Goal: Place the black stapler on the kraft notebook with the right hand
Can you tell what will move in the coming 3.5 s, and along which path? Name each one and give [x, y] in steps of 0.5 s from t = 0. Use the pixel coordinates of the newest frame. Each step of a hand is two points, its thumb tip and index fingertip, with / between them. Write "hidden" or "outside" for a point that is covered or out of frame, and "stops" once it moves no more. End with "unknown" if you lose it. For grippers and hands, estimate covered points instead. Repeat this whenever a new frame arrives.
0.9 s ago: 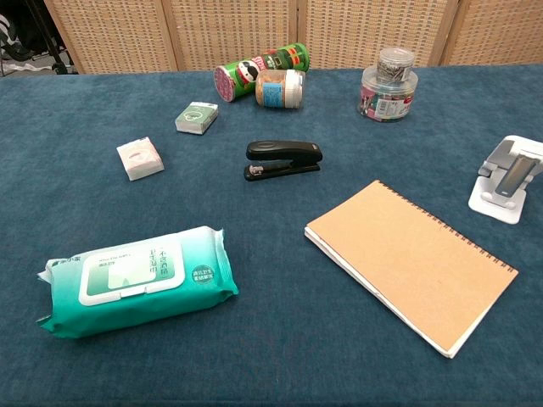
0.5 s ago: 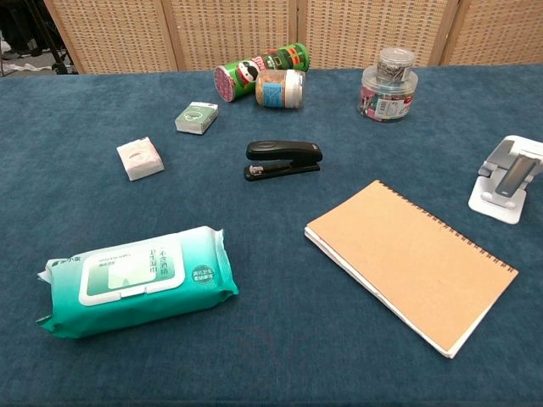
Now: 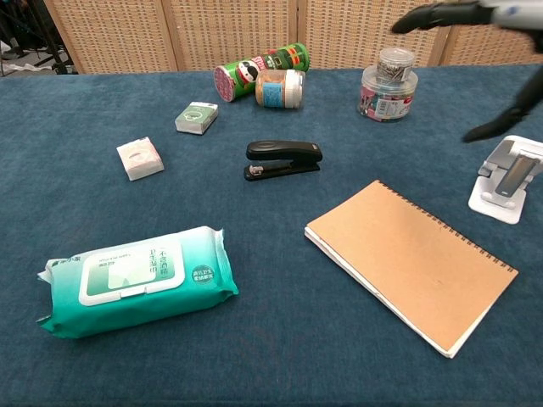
black stapler: [283, 159] [283, 159] [282, 159] [279, 147] [374, 153] [419, 208] [396, 231] [398, 248]
five-fingered robot hand: [464, 139]/[393, 30] [347, 167]/[303, 102] [307, 166]/[290, 135] [296, 152]/[293, 133] [400, 159]/[394, 136] [447, 215]/[440, 191] [422, 243]/[415, 218] [434, 278]/[384, 170]

